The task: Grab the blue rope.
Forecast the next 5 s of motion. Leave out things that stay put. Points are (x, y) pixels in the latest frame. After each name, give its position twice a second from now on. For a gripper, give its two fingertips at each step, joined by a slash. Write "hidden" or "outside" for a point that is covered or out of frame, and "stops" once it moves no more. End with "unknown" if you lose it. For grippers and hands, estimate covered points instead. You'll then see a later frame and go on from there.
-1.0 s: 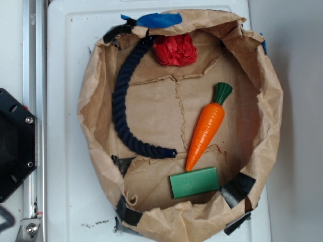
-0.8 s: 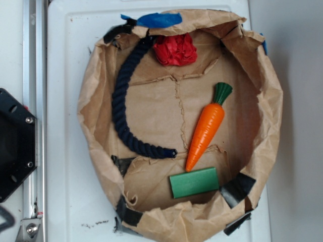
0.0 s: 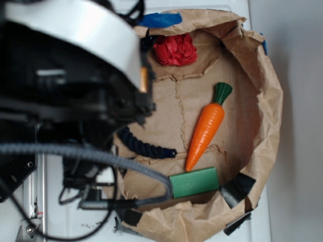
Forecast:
orange toy carrot: (207, 125) (207, 125) (207, 125) (207, 125) (207, 125) (207, 125) (207, 125) (207, 125) (207, 125) (203, 123) (198, 122)
robot's right gripper: (104, 86)/(103, 162) (148, 110)/(129, 174) (148, 109)/(129, 174) (156, 115)/(141, 172) (171, 107)/(160, 157) (184, 114)/(173, 159) (174, 137)/(158, 182) (165, 142)/(148, 187) (171, 142)/(154, 185) (176, 145)/(165, 175) (169, 148)/(161, 168)

